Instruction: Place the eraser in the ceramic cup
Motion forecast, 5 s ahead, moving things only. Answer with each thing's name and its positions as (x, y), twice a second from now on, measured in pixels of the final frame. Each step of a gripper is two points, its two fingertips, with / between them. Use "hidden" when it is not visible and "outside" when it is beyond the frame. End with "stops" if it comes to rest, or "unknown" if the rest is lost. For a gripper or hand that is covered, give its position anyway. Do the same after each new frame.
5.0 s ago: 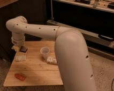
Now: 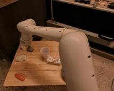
dark gray eraser: (27, 49) (28, 48) (29, 48) (30, 48) (31, 48) (32, 48) (32, 48) (33, 47) (34, 47) (35, 47) (36, 47)
robot's right gripper: (26, 50)/(25, 51) (26, 50)/(25, 52) (25, 50)/(25, 52) (25, 51)/(24, 52) (33, 48)/(32, 49) (38, 49)/(38, 50) (36, 49)/(35, 50) (35, 49)/(34, 50) (35, 48)/(34, 49) (34, 48)/(33, 49) (35, 48)/(34, 49)

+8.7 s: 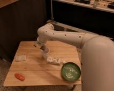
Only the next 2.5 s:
dark gray eraser: (40, 47) (41, 47) (41, 47) (41, 48) (41, 49) (41, 49)
robot's right gripper: (39, 47)/(38, 48) (40, 47)/(39, 48) (41, 47)/(39, 49) (41, 46)/(38, 51) (42, 47)/(38, 52) (42, 46)/(37, 53)

